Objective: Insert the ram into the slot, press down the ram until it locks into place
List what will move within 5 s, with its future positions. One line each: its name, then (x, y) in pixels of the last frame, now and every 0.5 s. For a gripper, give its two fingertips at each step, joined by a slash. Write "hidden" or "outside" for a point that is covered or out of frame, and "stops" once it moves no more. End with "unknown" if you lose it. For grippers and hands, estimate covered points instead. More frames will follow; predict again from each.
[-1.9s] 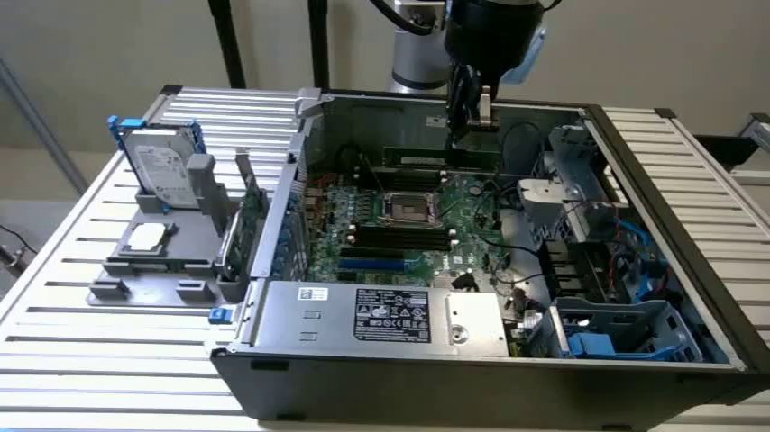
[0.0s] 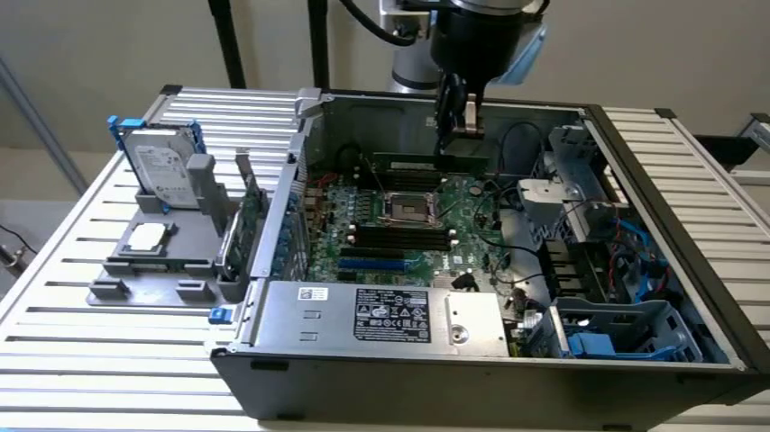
green RAM stick: (431, 164) (416, 170) (404, 176) (404, 182) (406, 186) (407, 191) (408, 196) (408, 199) (407, 204) (407, 209) (407, 215)
black robot gripper: (437, 157)/(438, 154) (423, 163)/(424, 160) (411, 169)/(412, 166) (411, 175)/(412, 172) (412, 180)/(413, 177) (414, 185)/(415, 181) (415, 189)/(416, 186) (414, 193)/(415, 190) (413, 198)/(414, 194) (413, 204)/(414, 200) (413, 210)/(414, 206)

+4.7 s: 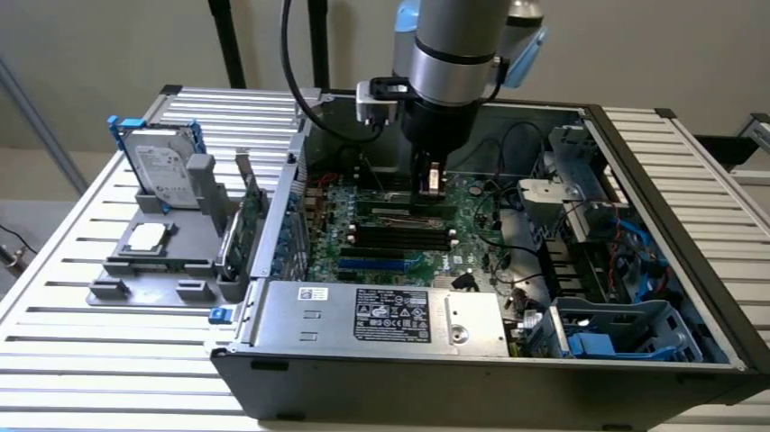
green RAM stick: (407, 211) (407, 217) (406, 223) (406, 227) (405, 229) stops
black robot gripper: (413, 206)/(414, 203) (413, 212)/(414, 209) (412, 218)/(414, 214) (412, 222)/(413, 219) stops

